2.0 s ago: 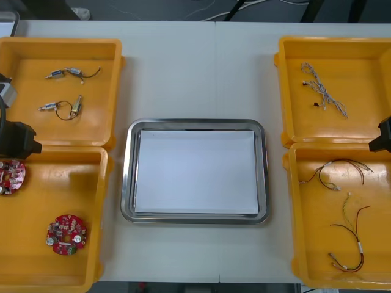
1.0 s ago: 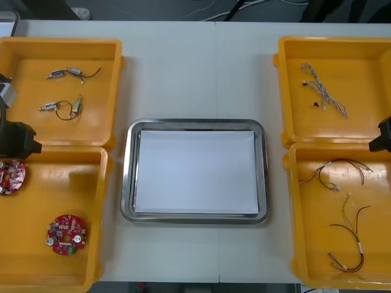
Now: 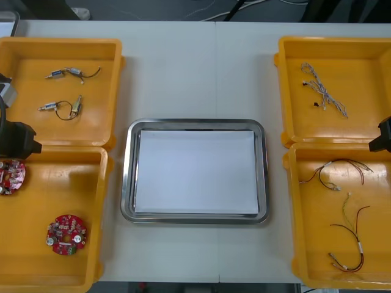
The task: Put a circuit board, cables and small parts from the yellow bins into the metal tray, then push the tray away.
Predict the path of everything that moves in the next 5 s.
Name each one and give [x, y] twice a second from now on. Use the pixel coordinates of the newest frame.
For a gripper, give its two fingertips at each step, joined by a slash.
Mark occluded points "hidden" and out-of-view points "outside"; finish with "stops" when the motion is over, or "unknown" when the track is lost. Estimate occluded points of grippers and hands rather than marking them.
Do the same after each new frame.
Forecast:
robot's left gripper: [39, 149]/[16, 149] [39, 149]/[16, 149] [39, 149]/[16, 149] [39, 150]/[16, 150] [40, 159]/[18, 159] [27, 194]/[4, 192] [33, 208]/[11, 206] [46, 224]/[25, 222] [57, 236]/[37, 232] [60, 239]/[39, 234] [61, 239]/[41, 235]
robot's right gripper: [371, 149]/outside [371, 149]/outside [371, 149]/outside [370, 155]/outside [373, 181]/outside [375, 196]/outside [372, 206]/outside [358, 216]/[377, 213] [355, 221]/[374, 217] [346, 227]/[365, 222] [345, 232]/[363, 227]

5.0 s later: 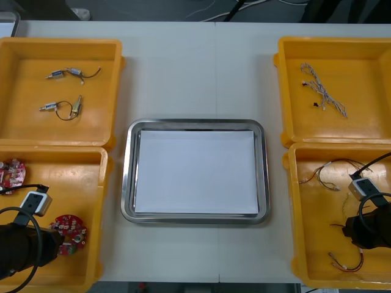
round red circuit board: [67, 234] [65, 233] [60, 231] [45, 218] [43, 214] stops
red, black and yellow wire harness: [353, 238] [355, 238] [359, 239] [360, 237] [367, 227] [361, 219] [356, 211] [354, 208] stops
robot's left gripper: [61, 239]/[41, 235] [55, 240]/[49, 239] [49, 236]/[43, 235] [33, 223]/[27, 222] [33, 219]/[26, 219] [39, 221]/[21, 217] [27, 229]/[6, 224] [52, 223]/[33, 217] [50, 233]/[31, 227] [50, 231]/[31, 225] [57, 234]/[37, 229]
robot's right gripper: [345, 232]/[363, 227] [345, 230]/[362, 226] [351, 226]/[351, 226] [354, 228]/[354, 228] [365, 219]/[365, 219] [362, 199]/[362, 199] [354, 200]/[373, 195] [357, 204]/[374, 195] [358, 212]/[375, 204] [349, 217]/[365, 208] [344, 219]/[361, 210]

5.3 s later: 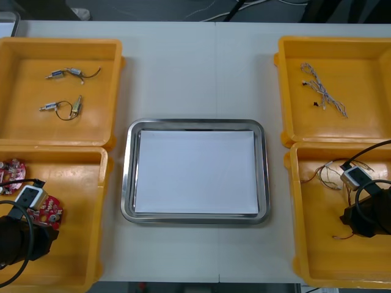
round red circuit board: [43, 214] [43, 214] [43, 214] [36, 206] [33, 181] [66, 149] [111, 158] [142, 166] [151, 171] [155, 176] [159, 181]
red, black and yellow wire harness: [354, 208] [354, 209] [355, 210] [359, 209] [370, 199] [374, 181] [350, 158] [339, 153] [335, 155] [333, 158] [330, 161]
robot's left gripper: [56, 234]/[36, 229] [55, 233]/[35, 229] [47, 232]/[45, 231] [42, 228]/[40, 228] [30, 210]/[27, 209] [65, 169]/[63, 169] [124, 182]/[121, 181] [146, 184]/[144, 184] [159, 193]/[156, 192] [163, 193]/[161, 193] [166, 197]/[164, 196]
robot's right gripper: [343, 220]/[359, 211] [343, 222]/[357, 214] [351, 218]/[351, 218] [360, 215]/[360, 215] [379, 216]/[380, 216] [379, 191]/[380, 191] [359, 167]/[359, 167] [342, 163]/[343, 163] [344, 163]/[344, 163] [336, 168]/[336, 168] [337, 169]/[337, 169]

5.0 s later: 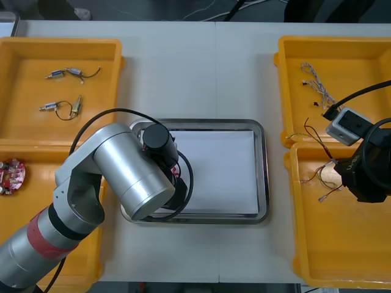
red, black and yellow wire harness: [330, 161] [329, 161] [329, 160] [329, 160] [329, 160] [327, 159] [296, 167] [259, 180] [245, 184] [231, 189] [220, 193]
robot's left gripper: [166, 197]/[164, 196] [164, 200]/[161, 200] [165, 201]/[158, 200] [171, 203]/[151, 198] [168, 174]/[146, 171] [86, 141]/[64, 143] [35, 152]/[11, 153] [23, 158]/outside [19, 126]/outside [23, 108]/[2, 110] [42, 90]/[22, 89]
robot's right gripper: [337, 169]/[337, 169] [337, 169]/[337, 169] [335, 170]/[336, 170] [335, 170]/[335, 169] [335, 170]/[335, 169] [334, 170]/[334, 169] [303, 172]/[303, 171] [272, 182]/[272, 182] [245, 184]/[245, 184] [232, 189]/[232, 188] [225, 197]/[225, 197]

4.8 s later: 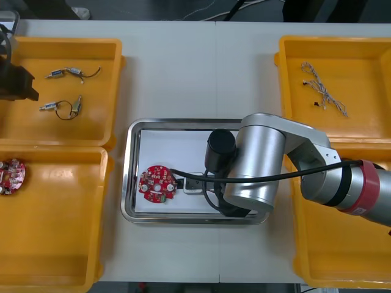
small metal solenoid with black lead: [54, 106] [54, 106] [54, 106] [54, 106] [54, 106] [54, 106] [54, 106] [54, 105] [55, 103] [49, 103] [35, 100]
robot's left gripper: [35, 98]/[15, 99] [47, 89]/[27, 88] [45, 95]/[27, 89] [47, 100]/[31, 91] [63, 107]/[49, 97] [62, 105]/[48, 95] [59, 107]/[45, 97] [57, 114]/[43, 103] [52, 111]/[48, 108] [47, 114]/[43, 112] [29, 115]/[24, 112]
robot's right gripper: [228, 194]/[228, 194] [224, 202]/[224, 194] [221, 207]/[221, 186] [233, 191]/[236, 170] [233, 166]/[246, 149] [274, 149]/[292, 140] [321, 135]/[343, 130] [353, 125]/[376, 125] [371, 121]/outside [361, 101]/[382, 98] [354, 94]/[374, 92]

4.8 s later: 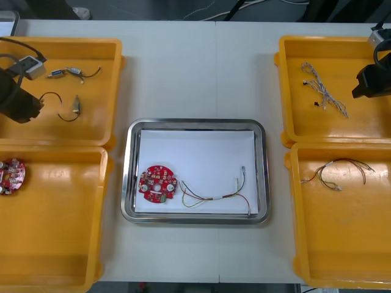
small metal solenoid with black lead: [41, 103] [26, 96] [53, 97] [89, 117] [120, 125] [136, 129] [145, 135] [150, 140] [151, 141] [154, 140] [159, 141]
white and blue twisted cable: [322, 92] [322, 92] [322, 92] [322, 92] [322, 92] [322, 92] [323, 92] [324, 93] [329, 92] [342, 90] [359, 76]
robot's left gripper: [37, 114]/[33, 111] [19, 111]/[14, 108] [53, 118]/[46, 117] [92, 138]/[86, 139] [123, 148]/[117, 148] [145, 145]/[139, 145] [148, 152]/[143, 152] [149, 155]/[143, 155] [150, 155]/[144, 155] [153, 155]/[148, 154] [158, 156]/[153, 155]
robot's right gripper: [355, 96]/[375, 93] [348, 94]/[366, 93] [330, 105]/[347, 103] [323, 102]/[340, 99] [324, 102]/[339, 99] [323, 102]/[338, 99] [324, 106]/[338, 103] [330, 106]/[331, 106] [336, 105]/[337, 105] [352, 95]/[352, 95] [372, 80]/[372, 80]

